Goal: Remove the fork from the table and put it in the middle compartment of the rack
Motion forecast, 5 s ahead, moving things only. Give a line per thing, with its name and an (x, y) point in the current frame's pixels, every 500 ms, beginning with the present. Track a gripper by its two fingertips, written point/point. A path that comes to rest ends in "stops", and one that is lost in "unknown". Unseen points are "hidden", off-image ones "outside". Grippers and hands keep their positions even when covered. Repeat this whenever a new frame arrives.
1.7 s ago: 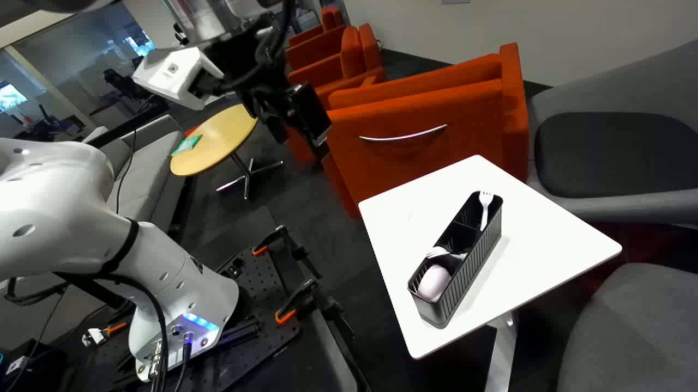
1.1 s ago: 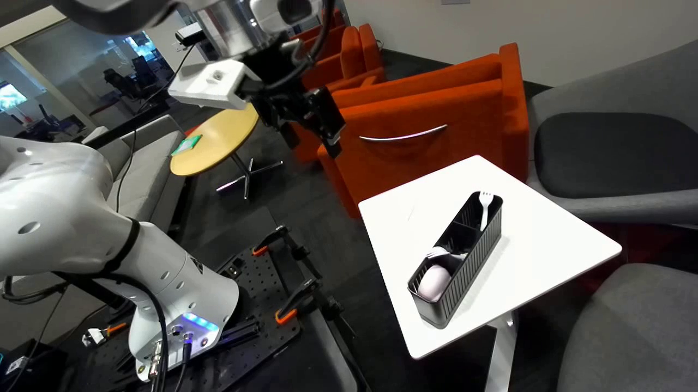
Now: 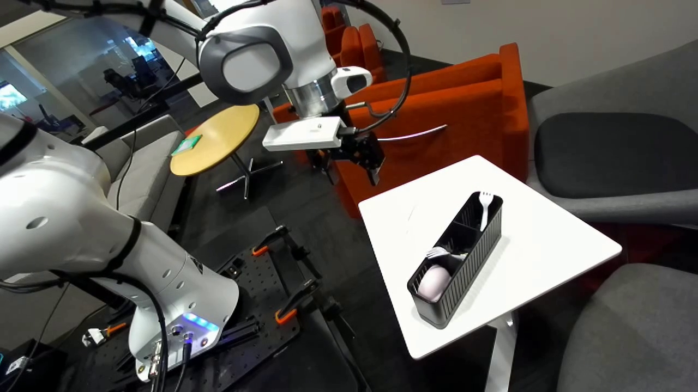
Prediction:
white plastic fork: (409, 221) (409, 221) (409, 221) (409, 221) (409, 221) (409, 221) (409, 221) (408, 216) (407, 212) (402, 204) (385, 194)
gripper: (375, 181)/(338, 182) (388, 192)/(352, 195) (402, 201)/(366, 202) (413, 213)/(379, 213) (417, 215)/(385, 216) (419, 214)/(386, 215) (420, 215)/(388, 215) (418, 220)/(395, 221) (409, 219)/(403, 220) (406, 201)/(402, 202) (389, 192)/(385, 193)

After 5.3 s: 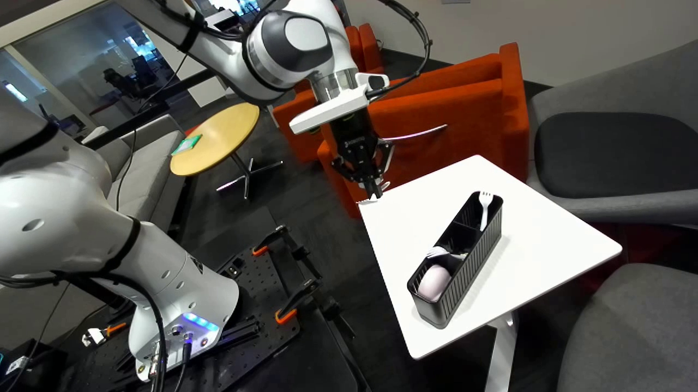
white plastic fork: (375, 195) (382, 199) (408, 186) (434, 172) (455, 166) (458, 178) (461, 191) (461, 205) (453, 222) (445, 238) (442, 246)
gripper: (379, 196)/(375, 197) (391, 204)/(386, 206) (400, 215)/(395, 217) (438, 186)/(433, 189) (461, 171)/(457, 175) (463, 186)/(460, 189) (464, 199)/(460, 202) (469, 205)/(466, 208) (473, 212)/(469, 215) (475, 202)/(455, 221) (473, 171)/(443, 199)

